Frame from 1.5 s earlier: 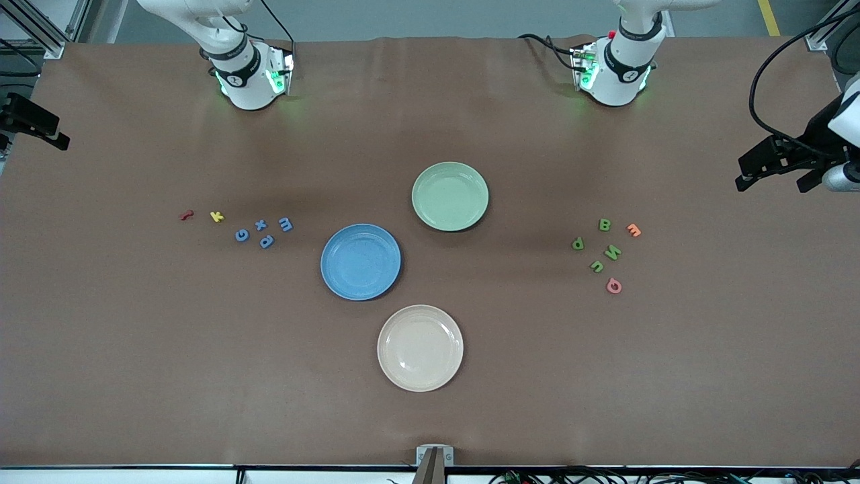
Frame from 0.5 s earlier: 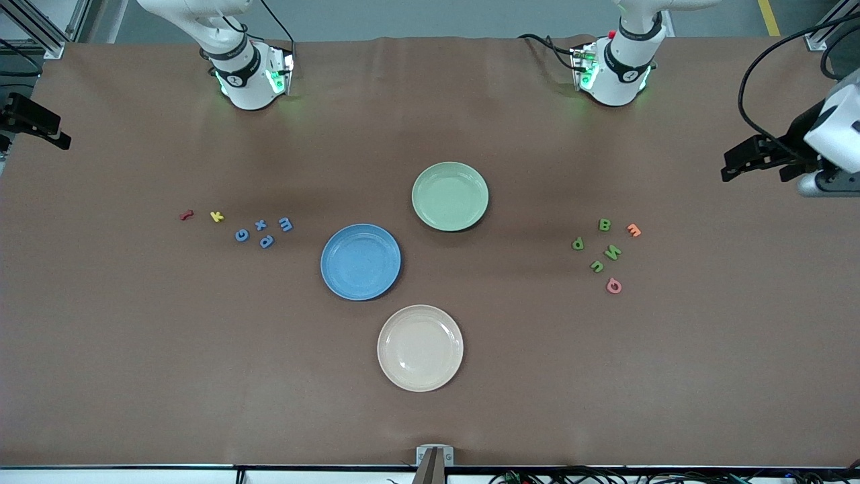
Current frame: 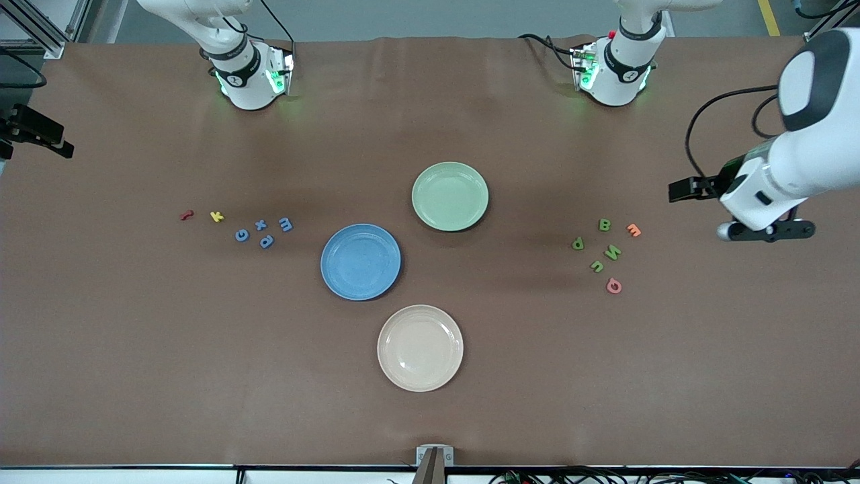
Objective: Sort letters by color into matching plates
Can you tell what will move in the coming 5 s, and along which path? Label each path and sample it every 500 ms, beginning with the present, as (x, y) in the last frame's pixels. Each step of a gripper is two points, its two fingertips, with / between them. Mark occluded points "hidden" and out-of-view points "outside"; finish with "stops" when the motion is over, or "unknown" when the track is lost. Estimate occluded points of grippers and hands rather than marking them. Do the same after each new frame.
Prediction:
robot's left gripper: (672, 198)/(719, 196) (641, 208)/(684, 207) (619, 217)/(658, 215) (601, 219)/(636, 217) (593, 219)/(625, 218) (590, 225)/(616, 224) (596, 227)/(609, 226) (598, 227)/(608, 227) (591, 213)/(602, 211) (540, 193)/(551, 190) (478, 176)/(489, 173)
robot's right gripper: (16, 155)/(72, 153) (52, 196)/(103, 195) (68, 230)/(117, 230) (148, 254)/(185, 254) (189, 247)/(223, 247) (208, 245)/(242, 245) (216, 234)/(248, 235) (222, 231)/(250, 232) (231, 230)/(259, 232) stops

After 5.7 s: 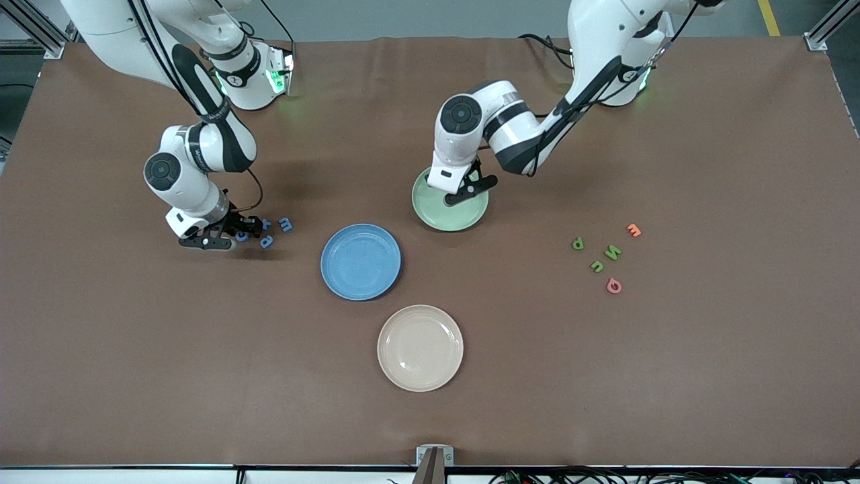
robot's left gripper: (445, 186)/(455, 182) (442, 192)/(452, 188) (436, 191)/(455, 183) (440, 207)/(470, 192) (489, 232)/(524, 220) (542, 249)/(578, 240) (573, 244)/(609, 238) (570, 243)/(604, 238) (560, 240)/(593, 236) (564, 243)/(595, 240) (565, 248)/(591, 244)
robot's right gripper: (233, 233)/(257, 235) (229, 235)/(252, 236) (231, 236)/(250, 237) (233, 237)/(249, 237) (235, 238)/(247, 238) (251, 246)/(264, 248) (306, 242)/(319, 246) (334, 246)/(347, 250) (349, 255)/(360, 260) (346, 257)/(358, 262) (336, 252)/(366, 265)

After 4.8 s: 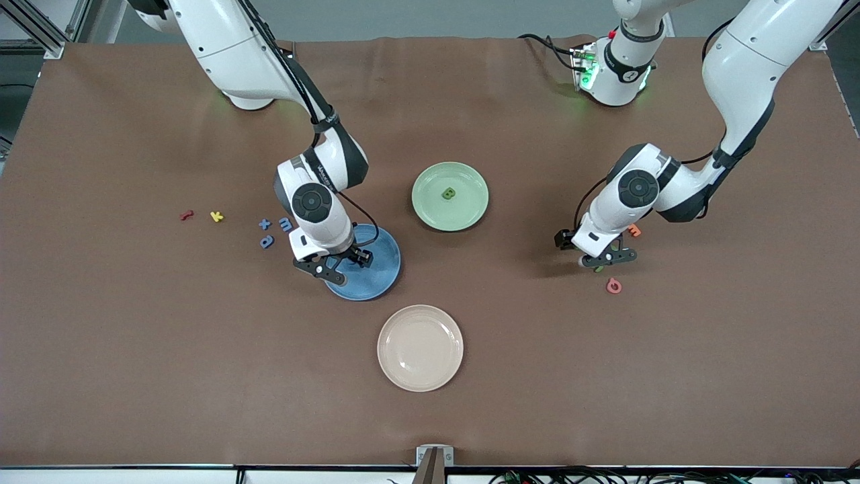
robot's left gripper: (563, 247)/(593, 242) (569, 249)/(584, 247) (572, 250)/(581, 248) (564, 244)/(574, 242) (527, 226)/(537, 223) (475, 193)/(485, 189) (459, 170)/(468, 167) (467, 183)/(476, 180) (461, 187)/(475, 182) (459, 203)/(489, 190) (499, 219)/(533, 209)
robot's right gripper: (339, 255)/(362, 264) (325, 254)/(359, 266) (265, 262)/(301, 268) (235, 256)/(268, 258) (238, 245)/(270, 246) (243, 243)/(276, 244) (249, 242)/(281, 242) (252, 241)/(281, 241) (256, 241)/(280, 241) (262, 242)/(275, 242) (263, 241)/(274, 242)

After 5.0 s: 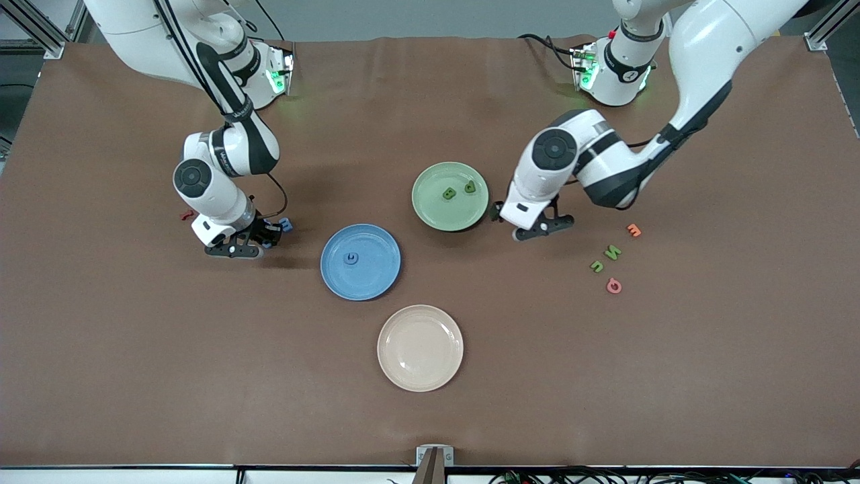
blue lowercase letter g: (266, 242) (279, 251) hidden (375, 273) stops
robot's left gripper: (502, 219)/(536, 210) (546, 239)/(582, 231) (582, 255)/(618, 251) (584, 264)/(617, 262) (583, 264)/(610, 262) (585, 267)/(608, 266) (585, 268)/(607, 267) (590, 269)/(601, 268) (590, 269)/(601, 268) (563, 255)/(574, 253) (508, 228)/(519, 225)
robot's right gripper: (263, 242)/(274, 242) (283, 252)/(295, 254) (339, 259)/(351, 262) (370, 271)/(381, 274) (364, 262)/(392, 271) (344, 255)/(379, 266) (309, 244)/(345, 250) (277, 234)/(310, 236) (267, 228)/(299, 229) stops

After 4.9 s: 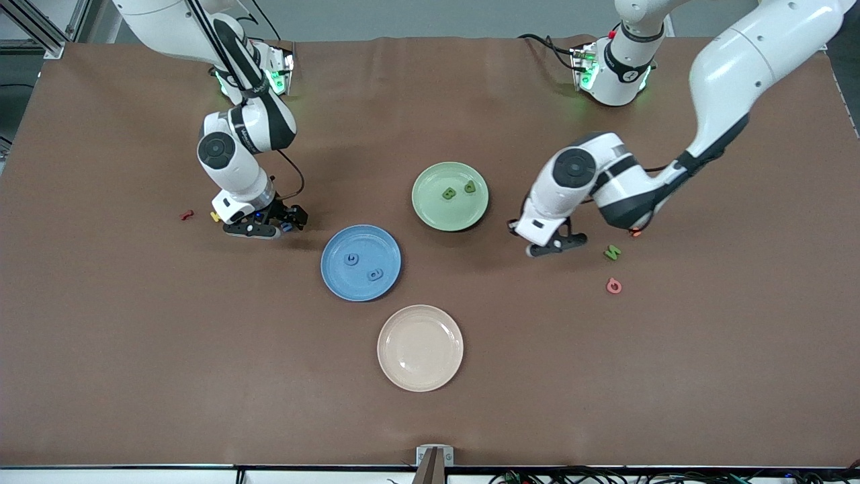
blue letter m: (286, 225) (286, 225) (286, 225) (286, 225) (288, 227) (290, 229) (305, 238) hidden hidden (376, 251) hidden
robot's left gripper: (523, 234)/(534, 232) (473, 207)/(484, 203) (448, 185)/(458, 181) (436, 182)/(447, 177) (431, 191)/(441, 187) (424, 193)/(444, 184) (429, 207)/(459, 192) (464, 222)/(497, 210) (506, 228)/(541, 220) (558, 238)/(594, 234) (590, 246)/(626, 244)
robot's right gripper: (268, 225)/(300, 227) (271, 225)/(302, 227) (273, 224)/(302, 226) (275, 224)/(302, 226) (284, 226)/(294, 227) (285, 228)/(295, 228) (305, 234)/(315, 236) (354, 232)/(363, 234) (368, 244)/(377, 246) (364, 246)/(385, 252) (346, 243)/(380, 252)

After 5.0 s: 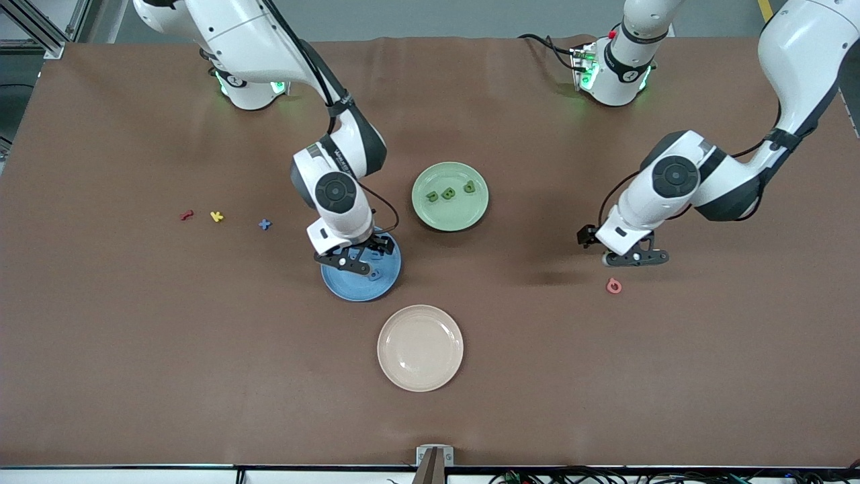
robot's left gripper: (587, 246)/(623, 243) (602, 252)/(637, 251) (604, 254)/(635, 254) (600, 255)/(629, 255) (598, 255)/(621, 255) (603, 256)/(619, 256) (603, 257)/(619, 256) (583, 250)/(599, 248) (522, 232)/(538, 228) (468, 204)/(483, 198) (448, 182)/(463, 176)
robot's right gripper: (349, 243)/(382, 252) (322, 240)/(357, 246) (275, 229)/(309, 231) (237, 229)/(270, 229) (237, 228)/(269, 228) (253, 223)/(285, 224) (254, 222)/(285, 223) (250, 222)/(282, 223) (246, 224)/(277, 225) (250, 226)/(276, 226) (255, 227)/(273, 227)

